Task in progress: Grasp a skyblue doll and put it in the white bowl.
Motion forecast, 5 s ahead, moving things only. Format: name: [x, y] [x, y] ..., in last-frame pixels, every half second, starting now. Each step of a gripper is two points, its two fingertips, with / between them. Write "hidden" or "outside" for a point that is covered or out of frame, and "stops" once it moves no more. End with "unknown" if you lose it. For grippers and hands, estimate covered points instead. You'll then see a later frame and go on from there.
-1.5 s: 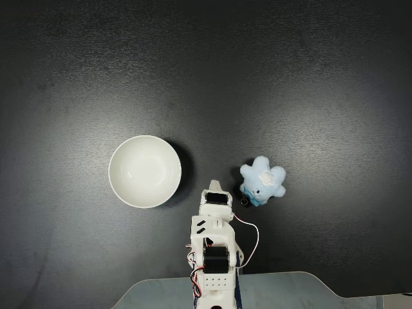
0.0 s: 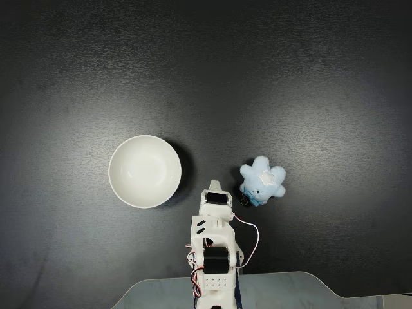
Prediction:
white robot gripper: [214, 181]/[215, 183] [214, 173]/[214, 176] [213, 165]/[213, 169] [277, 171]/[276, 174] [294, 179]/[293, 182] [277, 185]/[278, 188] [267, 187]/[269, 189] [265, 185]/[268, 187] [252, 180]/[269, 188] [242, 166]/[271, 190] [246, 162]/[272, 192]

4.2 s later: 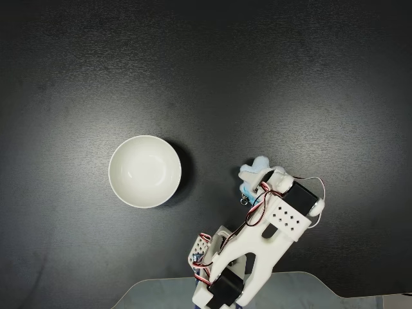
sky-blue plush doll: [262, 180] [262, 180] [262, 180] [261, 181] [262, 180] [270, 178] [279, 176] [272, 170] [218, 166] [151, 177] [132, 185]
white robot gripper: [239, 174]/[270, 188] [244, 161]/[272, 191] [247, 164]/[272, 192] [249, 163]/[271, 191] [253, 163]/[272, 190] [263, 165]/[278, 186] [273, 168]/[284, 183] [269, 165]/[277, 176] [215, 161]/[223, 172] [147, 172]/[156, 182] [127, 180]/[139, 189]

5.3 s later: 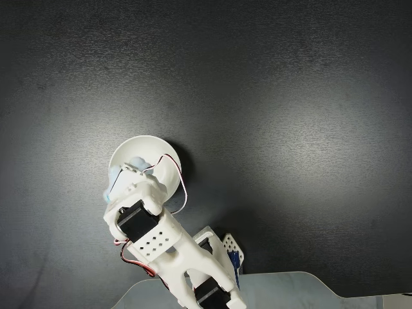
sky-blue plush doll: [131, 183] [122, 176] [130, 170] [140, 168] stops
white robot gripper: [126, 178]/[137, 187] [107, 161]/[133, 182] [109, 154]/[135, 177] [133, 139]/[153, 159] [209, 111]/[211, 115] [207, 144]/[209, 148] [209, 160]/[210, 163] [210, 176]/[211, 178] stops

